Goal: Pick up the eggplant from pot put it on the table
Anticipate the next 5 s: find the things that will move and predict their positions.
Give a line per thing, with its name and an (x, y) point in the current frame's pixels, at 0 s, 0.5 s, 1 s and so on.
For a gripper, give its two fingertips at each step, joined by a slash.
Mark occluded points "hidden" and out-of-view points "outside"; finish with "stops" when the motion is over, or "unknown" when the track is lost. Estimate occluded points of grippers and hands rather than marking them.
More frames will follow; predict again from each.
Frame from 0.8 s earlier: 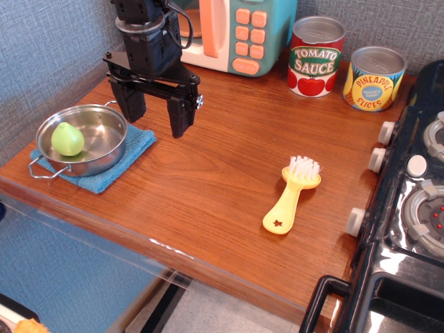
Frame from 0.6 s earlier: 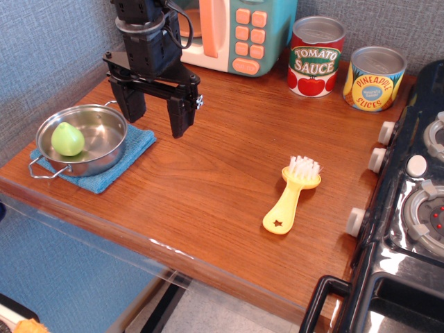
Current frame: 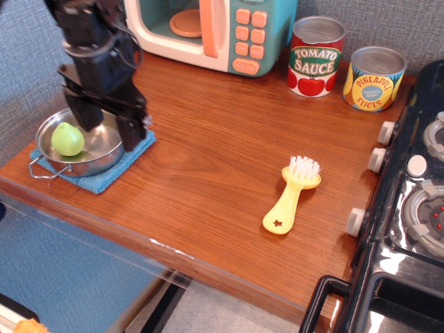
light green toy eggplant: (68, 140) (68, 140) (68, 140) (90, 136) (95, 131) (94, 131) (97, 129) (99, 116) (96, 98) (180, 84) (271, 114)
steel pot with two handles: (82, 140) (82, 140) (82, 140) (82, 140) (82, 140) (82, 140) (86, 138) (90, 135) stops
black robot gripper: (90, 128)/(132, 148) (18, 109)/(62, 125) (6, 122)/(50, 130) (20, 122)/(64, 133) (35, 126)/(78, 139) (55, 132)/(97, 146) (73, 134)/(113, 150) (77, 123)/(115, 136) (79, 107)/(113, 117) (160, 92)/(197, 106) (248, 124)/(285, 135)

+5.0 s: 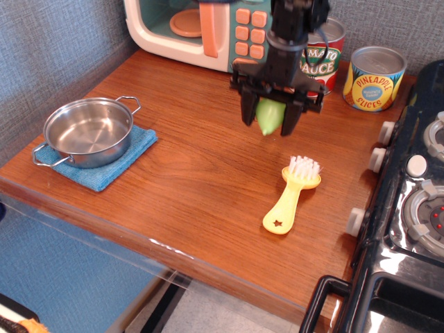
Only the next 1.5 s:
light green toy eggplant: (271, 114) (276, 124) (284, 127) (284, 127)
black robot gripper: (248, 124)/(285, 135) (250, 136)/(292, 148) (249, 128)/(296, 139) (226, 78)/(277, 87)

